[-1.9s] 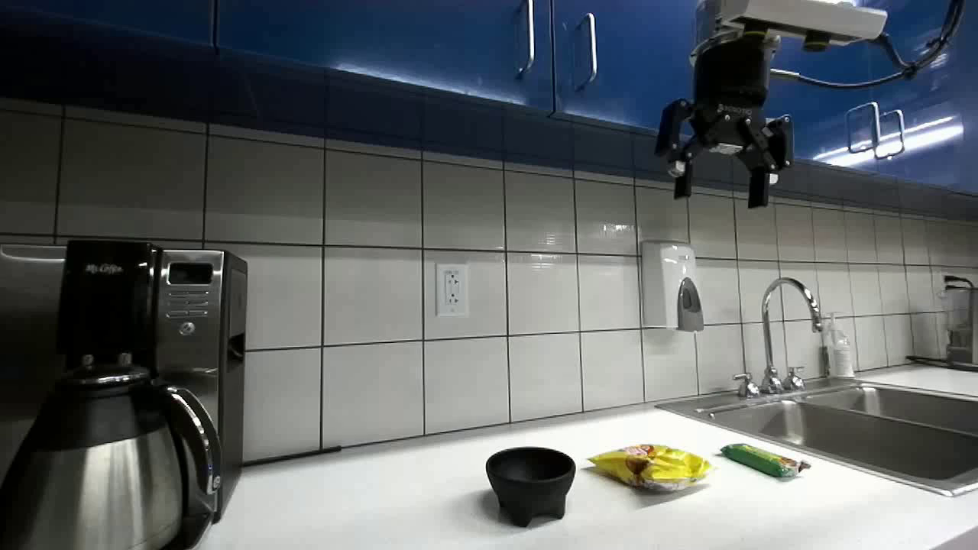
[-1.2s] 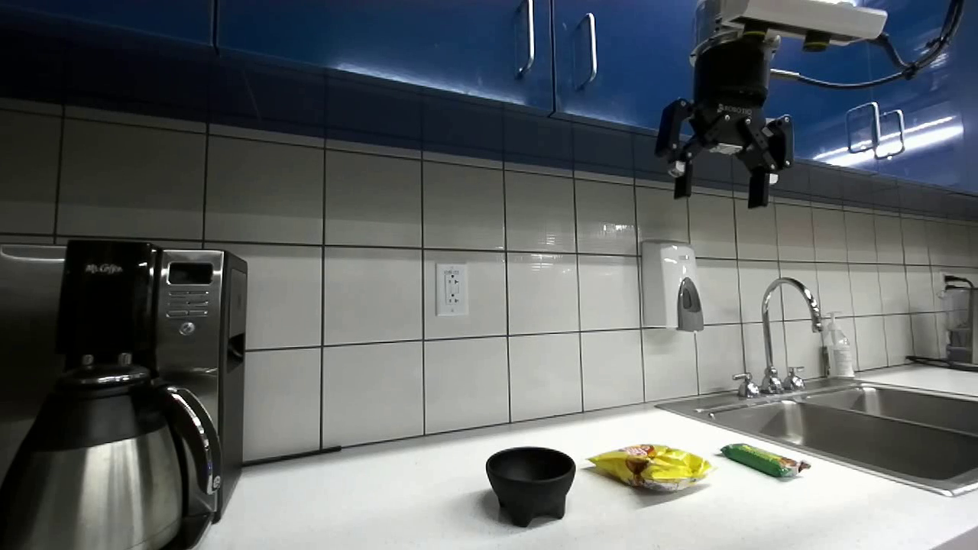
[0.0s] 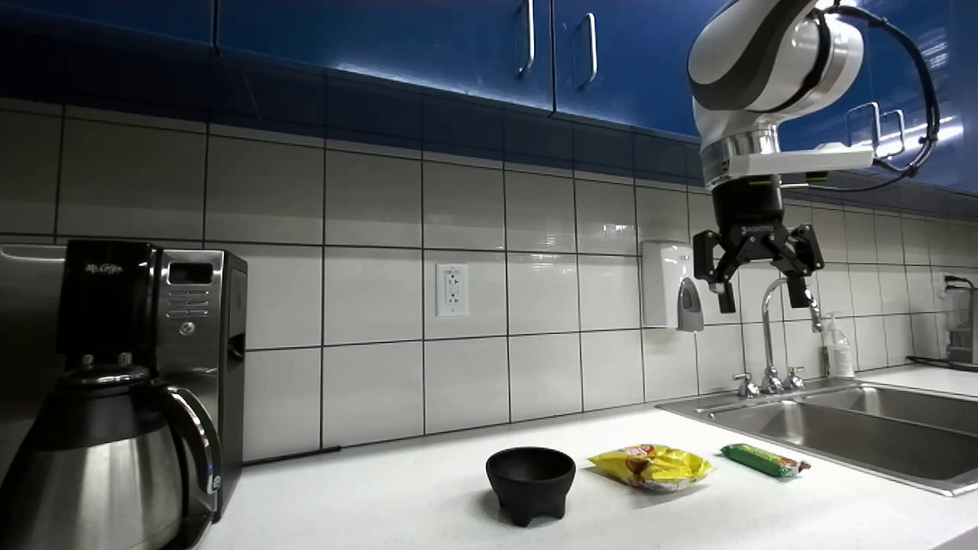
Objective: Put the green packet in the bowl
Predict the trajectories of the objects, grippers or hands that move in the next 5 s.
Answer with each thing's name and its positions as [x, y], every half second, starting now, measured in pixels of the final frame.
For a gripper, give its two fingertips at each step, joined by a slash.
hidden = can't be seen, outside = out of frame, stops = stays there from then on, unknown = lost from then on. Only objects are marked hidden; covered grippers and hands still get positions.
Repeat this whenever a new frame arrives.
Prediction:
gripper: [796, 308]/[732, 313] [804, 345]/[746, 351] [795, 372]/[748, 380] [777, 388]/[737, 397] [765, 407]/[727, 417] [768, 417]/[730, 427] [786, 429]/[748, 439] [791, 443]/[753, 454] [789, 447]/[752, 459] [783, 451]/[748, 463] [776, 460]/[746, 471]

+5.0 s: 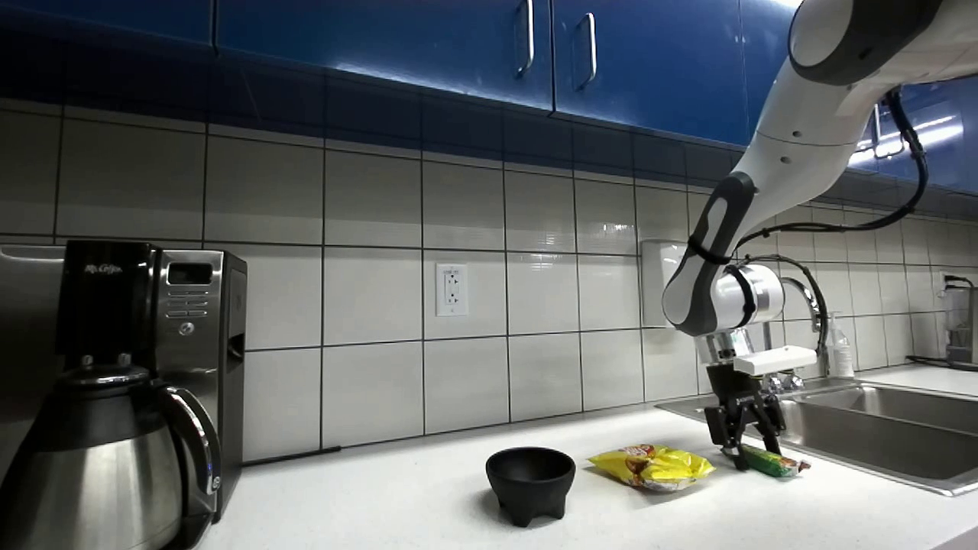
green snack packet: [763, 460] [759, 458] [750, 412] [744, 387] [734, 365] [702, 363] [671, 362] [650, 365] [631, 374] [620, 390] [604, 403]
gripper: [776, 460]/[746, 471] [763, 462]/[749, 468] [755, 415]/[740, 419] [757, 376]/[741, 379] [741, 368]/[726, 371] [700, 364]/[686, 367] [675, 367]/[662, 371] [655, 368]/[642, 373] [635, 378]/[622, 383] [623, 393]/[610, 398] [609, 407]/[597, 414]

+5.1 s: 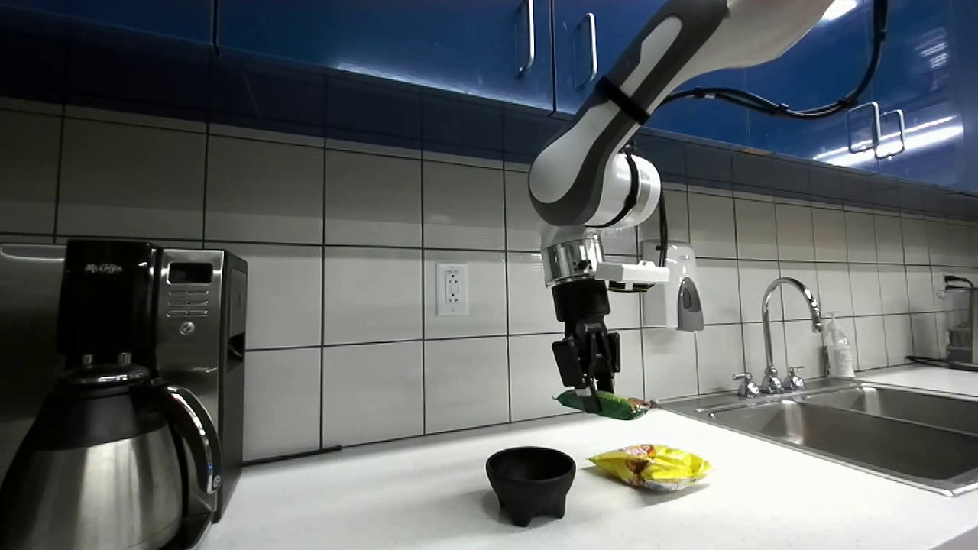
green snack packet: [602, 405] [591, 426] [580, 446] [565, 452] [555, 454] [550, 457] [552, 460] stops
gripper: [607, 408]/[594, 414] [596, 428]/[585, 436] [584, 447]/[572, 459] [570, 454]/[556, 465] [557, 453]/[542, 464] [561, 458]/[545, 470] [568, 455]/[547, 470] [569, 436]/[534, 461] [580, 402]/[543, 419] [612, 384]/[573, 398] [664, 384]/[623, 397]

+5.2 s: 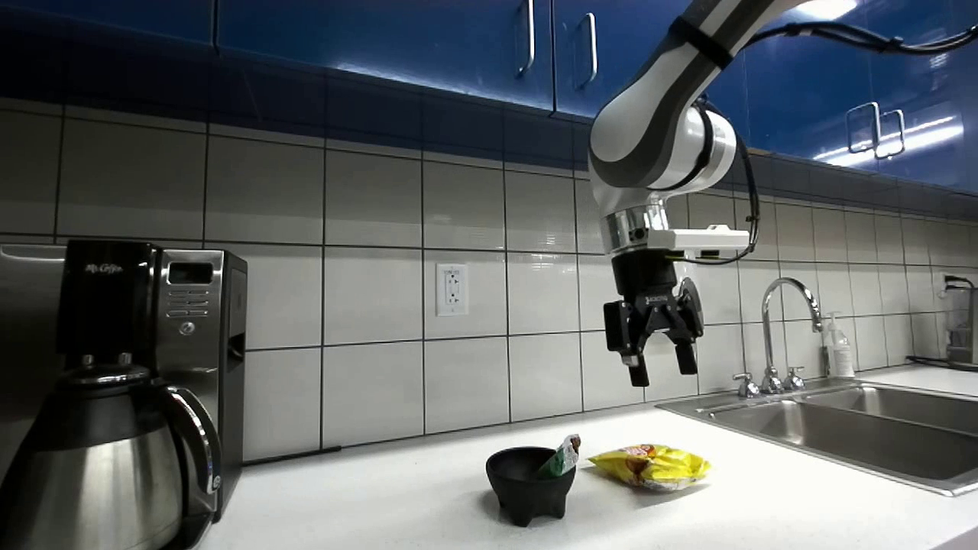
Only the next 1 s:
gripper: [685, 374]/[644, 386] [730, 348]/[688, 358] [750, 335]/[707, 345]

